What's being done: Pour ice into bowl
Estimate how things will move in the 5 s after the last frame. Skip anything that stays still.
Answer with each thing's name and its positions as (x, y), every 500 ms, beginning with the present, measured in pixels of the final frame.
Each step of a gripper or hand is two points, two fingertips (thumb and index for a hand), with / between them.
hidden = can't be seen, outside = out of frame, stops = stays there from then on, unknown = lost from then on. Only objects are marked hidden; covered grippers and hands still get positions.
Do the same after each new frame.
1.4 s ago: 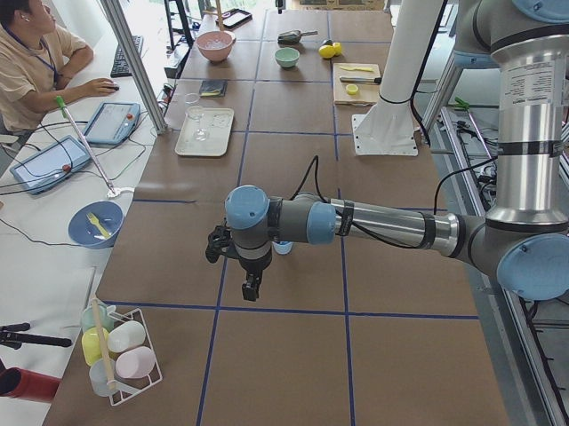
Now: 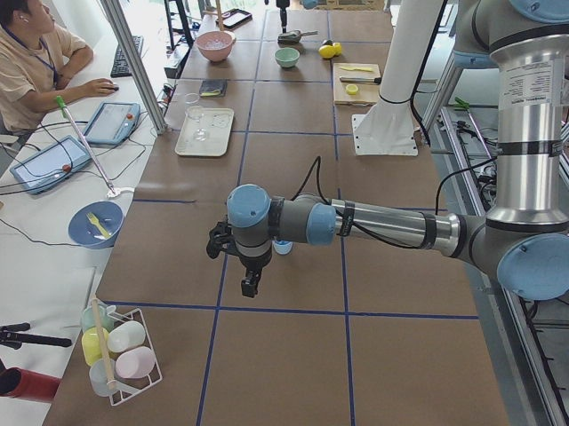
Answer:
green bowl: (287, 58) (287, 58) (287, 58) (287, 58) (283, 63) (280, 68) (284, 95) (290, 128) (291, 137) (291, 141) (290, 145)
hand on the left: (60, 78)/(56, 83) (60, 78)/(56, 83) (60, 78)/(56, 83) (63, 77)/(59, 81) (80, 63)/(81, 65) (97, 50)/(103, 49) (108, 48)/(116, 46) (116, 49)/(126, 46) (116, 51)/(127, 48) (114, 53)/(125, 49) (111, 55)/(123, 51)
robot's left gripper: (254, 292)/(265, 262) (256, 293)/(267, 263) (257, 293)/(267, 263) (256, 293)/(266, 263) (256, 292)/(266, 262) (255, 291)/(266, 262) (255, 291)/(266, 261) (255, 290)/(266, 261) (255, 290)/(266, 261) (254, 289)/(265, 260) (255, 279)/(268, 252)
robot's right gripper: (285, 34)/(284, 28) (288, 46)/(287, 40) (292, 54)/(291, 48) (291, 56)/(291, 53) (288, 54)/(288, 54) (283, 64)/(283, 63) (291, 99)/(291, 99) (297, 128)/(298, 128) (297, 140)/(297, 139) (295, 141)/(298, 139) (278, 112)/(287, 108)

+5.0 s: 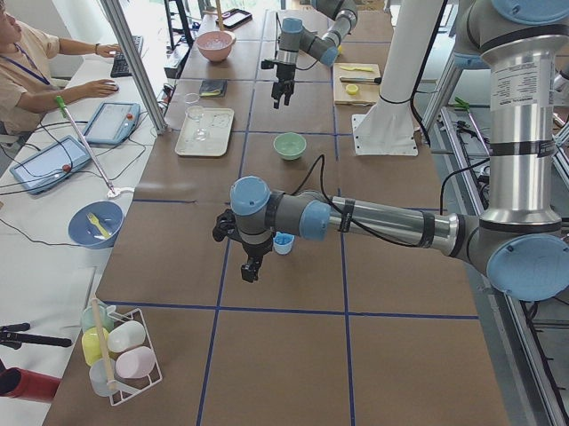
hand on the left: (111, 55)/(123, 51) (97, 60)/(108, 58) (83, 65)/(93, 64) (69, 71)/(76, 72) (57, 79)/(54, 83) (53, 83)/(47, 88) (53, 84)/(48, 89) (54, 77)/(51, 79) (55, 56)/(59, 50) (32, 36)/(31, 28) outside
hand on the right: (108, 82)/(118, 86) (108, 82)/(118, 86) (108, 82)/(118, 86) (107, 81)/(117, 85) (105, 80)/(115, 82) (103, 79)/(113, 80) (102, 79)/(113, 79) (93, 71)/(104, 71) (72, 51)/(83, 49) (28, 39)/(34, 28) (16, 39)/(19, 25)
robot's left gripper: (255, 278)/(268, 251) (252, 258)/(270, 235) (255, 238)/(271, 215) (268, 238)/(278, 213) (281, 245)/(289, 219) (291, 255)/(295, 230) (301, 254)/(305, 229) (298, 254)/(302, 231) (295, 251)/(298, 229) (290, 256)/(293, 234) (287, 256)/(289, 234)
robot's right gripper: (277, 108)/(286, 105) (275, 84)/(285, 82) (276, 83)/(285, 81) (276, 83)/(286, 80) (277, 81)/(286, 79) (277, 81)/(286, 79) stops

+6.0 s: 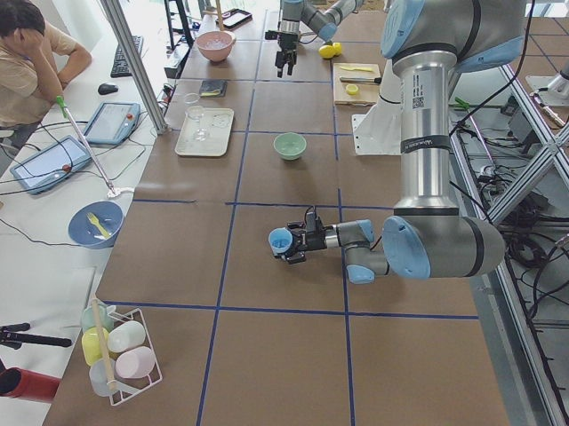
light blue cup: (281, 241) (277, 220) (275, 197) (279, 169) (283, 140) (282, 142) (280, 140) (280, 138) (282, 137) (283, 138) (281, 151)
robot's left gripper: (275, 256)/(276, 235) (268, 250)/(270, 235) (266, 196)/(273, 185) (267, 153)/(275, 150) (273, 141)/(280, 146) (272, 137)/(277, 149) (270, 133)/(273, 149) (271, 134)/(273, 150) (274, 133)/(275, 149) (274, 130)/(276, 145) (273, 140)/(276, 155)

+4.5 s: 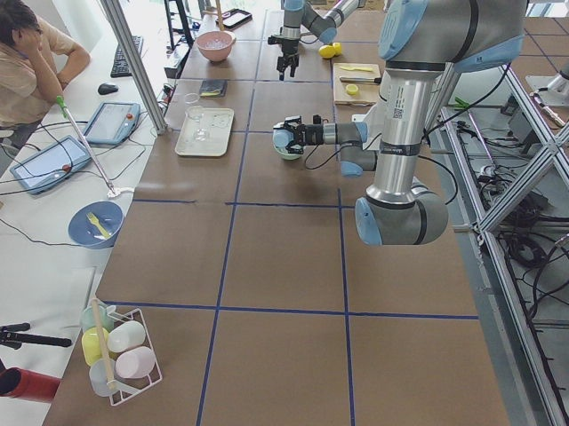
light blue cup: (284, 137) (281, 150) (279, 164) (276, 179) (274, 197) (273, 211) (272, 223) (271, 235) (271, 239) stops
robot's left gripper: (274, 130)/(275, 145) (273, 139)/(276, 154) (271, 156)/(276, 168) (266, 184)/(273, 187) (266, 206)/(271, 197) (267, 230)/(270, 216) (267, 248)/(268, 232) (265, 250)/(265, 234) (264, 253)/(265, 237) (264, 254)/(265, 238) (267, 258)/(267, 237)

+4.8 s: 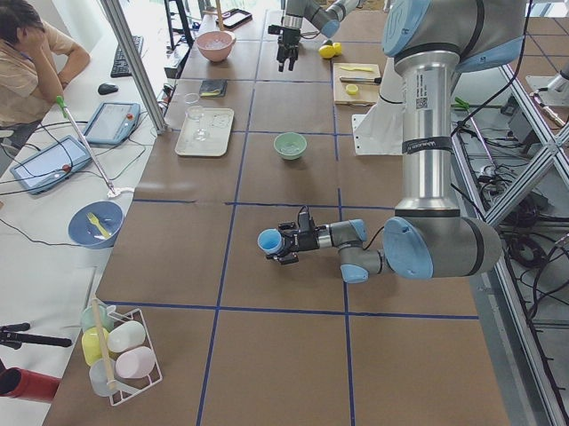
robot's left gripper: (266, 256)/(266, 237) (268, 259)/(269, 238) (275, 262)/(277, 240) (277, 255)/(280, 233) (275, 247)/(278, 225) (273, 241)/(277, 219) (267, 244)/(274, 223) (248, 261)/(259, 241) (217, 287)/(233, 267) (210, 294)/(227, 273) (211, 294)/(228, 273)
robot's right gripper: (282, 72)/(291, 71) (282, 72)/(291, 71) (282, 72)/(291, 71) (282, 72)/(291, 71) (282, 72)/(291, 71) (282, 73)/(291, 72) (287, 82)/(295, 81) (292, 99)/(300, 96) (294, 119)/(301, 115) (290, 135)/(297, 128) (293, 144)/(298, 137)

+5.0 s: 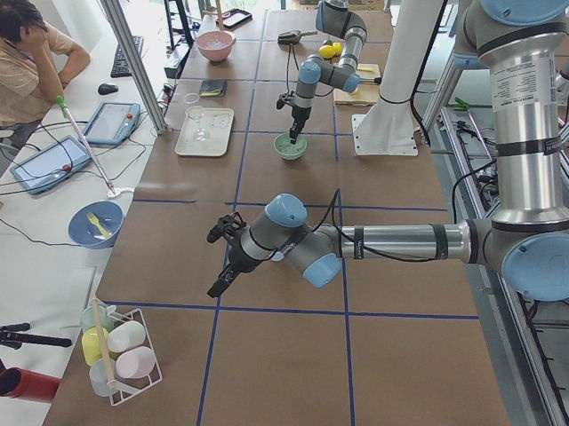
green bowl: (290, 146) (288, 133) (287, 116) (290, 90) (292, 69) (295, 63) stops
robot's left gripper: (211, 294)/(228, 273) (211, 295)/(228, 274) (213, 296)/(229, 275) (213, 296)/(229, 275) (213, 296)/(229, 274) (216, 297)/(233, 276) (216, 296)/(233, 275) (217, 296)/(234, 275) (219, 297)/(235, 276) (237, 288)/(253, 265) (233, 298)/(245, 269)
robot's right gripper: (294, 144)/(298, 137) (295, 139)/(295, 138) (294, 108)/(294, 107) (292, 83)/(293, 83) (294, 64)/(294, 63) (294, 55)/(294, 55) (297, 57)/(297, 56) (297, 57)/(297, 56) (291, 42)/(292, 39) (290, 31)/(290, 27) (282, 12)/(280, 6)

